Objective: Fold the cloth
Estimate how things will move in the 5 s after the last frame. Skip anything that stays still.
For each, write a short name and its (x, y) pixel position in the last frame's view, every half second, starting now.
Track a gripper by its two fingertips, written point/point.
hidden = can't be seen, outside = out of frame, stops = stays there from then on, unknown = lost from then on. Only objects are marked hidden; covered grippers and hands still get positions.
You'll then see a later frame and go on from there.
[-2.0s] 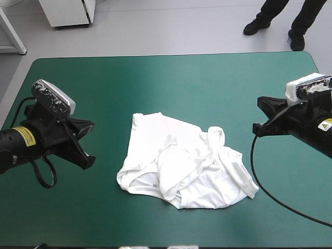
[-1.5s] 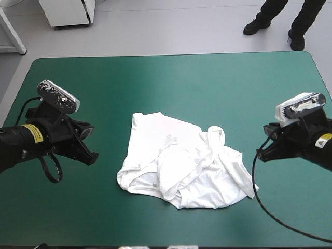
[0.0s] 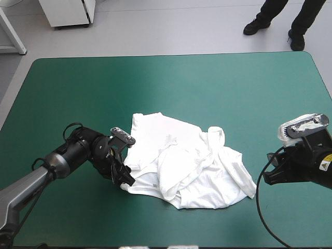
white T-shirt: (184, 163) (184, 163) (184, 163) (184, 163) (183, 163) (178, 157) (167, 98) (159, 71) (158, 94) (161, 117) (168, 139)
left gripper: (126, 183)/(113, 175) (125, 180)/(115, 173) (122, 178)/(119, 176) (122, 178)/(119, 176) (122, 177)/(119, 175) (119, 161)/(116, 158) (77, 83)/(75, 79) (22, 19)/(20, 14) (32, 53)/(29, 48) (67, 92)/(64, 88) (114, 124)/(113, 121)
right gripper: (268, 157)/(277, 153) (273, 167)/(287, 161) (256, 179)/(269, 173) (246, 189)/(258, 181) (246, 186)/(249, 184) (241, 170)/(244, 167) (267, 88)/(270, 82) (310, 19)/(313, 13) (296, 52)/(300, 45) (267, 91)/(270, 84) (232, 124)/(234, 121)

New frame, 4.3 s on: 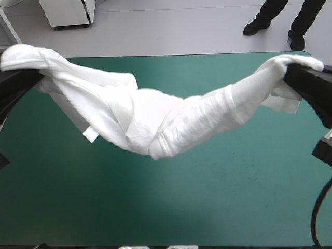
white T-shirt: (158, 106) (165, 128) (169, 138) (169, 129) stops
left gripper: (44, 76)/(40, 71) (91, 108)/(89, 105) (123, 119)/(121, 117) (132, 99)/(130, 96) (139, 101)/(137, 99) (135, 100)/(122, 94) (115, 144)/(101, 136) (115, 146)/(101, 139) (116, 146)/(114, 144) stops
right gripper: (284, 74)/(288, 66) (249, 108)/(252, 103) (227, 120)/(230, 117) (226, 101)/(228, 99) (224, 108)/(227, 106) (228, 94)/(239, 88) (235, 134)/(247, 128) (229, 142)/(242, 135) (225, 143)/(238, 136) (220, 141)/(232, 133) (217, 144)/(226, 138)

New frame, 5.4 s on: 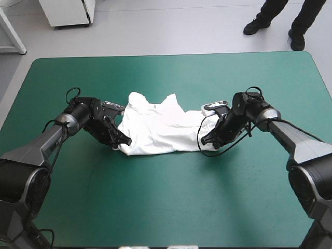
white T-shirt: (169, 128) (166, 126) (159, 122) (158, 129) (163, 171) (166, 162) (169, 153) (171, 147) stops
left gripper: (116, 146)/(113, 144) (102, 109)/(100, 107) (77, 83)/(76, 79) (65, 101)/(64, 96) (88, 122)/(87, 119) (103, 115)/(101, 112) (119, 107)/(116, 105) (130, 105)/(116, 99) (115, 116)/(101, 111) (111, 148)/(95, 142) (114, 172)/(96, 166)
right gripper: (216, 146)/(219, 144) (222, 107)/(225, 104) (236, 79)/(237, 76) (243, 92)/(245, 88) (231, 125)/(233, 121) (226, 118)/(229, 115) (221, 112)/(224, 109) (217, 106)/(230, 101) (231, 103)/(245, 98) (246, 129)/(259, 124) (247, 140)/(261, 135)

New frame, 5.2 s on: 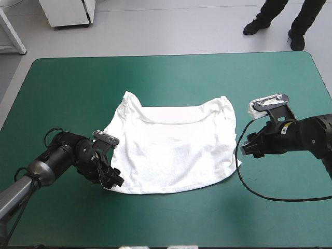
white T-shirt: (171, 147) (171, 147) (171, 146) (171, 146) (171, 142) (170, 138) (170, 129) (171, 114) (171, 92) (171, 51) (173, 24)
left gripper: (115, 182)/(97, 175) (115, 183)/(101, 177) (110, 179)/(107, 177) (110, 179)/(107, 177) (108, 166)/(105, 164) (106, 153)/(103, 150) (91, 118)/(89, 116) (58, 52)/(56, 51) (39, 0)/(37, 0) (72, 0)/(70, 0) (104, 1)/(102, 0)
right gripper: (248, 145)/(261, 139) (250, 147)/(264, 142) (243, 151)/(256, 145) (229, 160)/(242, 152) (233, 151)/(242, 146) (236, 143)/(241, 139) (247, 112)/(250, 110) (270, 49)/(273, 48) (284, 0)/(287, 0) (267, 0)/(270, 0) (250, 0)/(253, 0)

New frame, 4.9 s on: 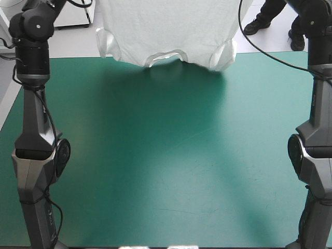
white T-shirt: (171, 18) (175, 46) (175, 72) (174, 102) (174, 124) (174, 137) (174, 145) stops
left gripper: (99, 0)/(96, 0) (113, 26)/(111, 24) (110, 83)/(108, 81) (107, 139)/(104, 137) (103, 179)/(100, 176) (100, 197)/(96, 194) (100, 192)/(90, 189) (107, 153)/(92, 150) (115, 130)/(100, 126) (119, 129)/(103, 125) (118, 127)/(111, 125)
right gripper: (253, 0)/(255, 0) (245, 21)/(247, 20) (242, 71)/(245, 69) (242, 130)/(245, 128) (243, 171)/(246, 169) (243, 189)/(248, 186) (241, 186)/(249, 182) (239, 143)/(253, 139) (240, 112)/(254, 108) (235, 108)/(249, 103) (231, 115)/(245, 111)

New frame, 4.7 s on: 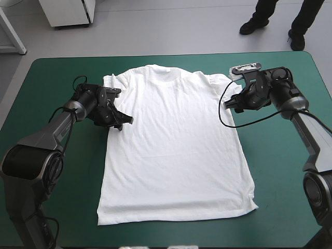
white T-shirt: (174, 146) (174, 146) (174, 146) (174, 146) (173, 146) (170, 134) (172, 107) (178, 72) (181, 87) (180, 114) (179, 135)
left gripper: (120, 129)/(105, 125) (117, 127)/(114, 125) (117, 127)/(114, 125) (117, 127)/(114, 126) (109, 119)/(107, 117) (98, 90)/(96, 87) (99, 53)/(97, 51) (106, 30)/(104, 27) (116, 71)/(113, 69) (121, 130)/(118, 127) (116, 169)/(113, 167)
right gripper: (233, 108)/(247, 104) (230, 120)/(243, 114) (227, 123)/(239, 118) (225, 123)/(230, 120) (229, 110)/(231, 107) (235, 90)/(237, 88) (239, 58)/(241, 55) (248, 36)/(250, 33) (246, 74)/(249, 72) (237, 126)/(240, 124) (243, 160)/(246, 158)

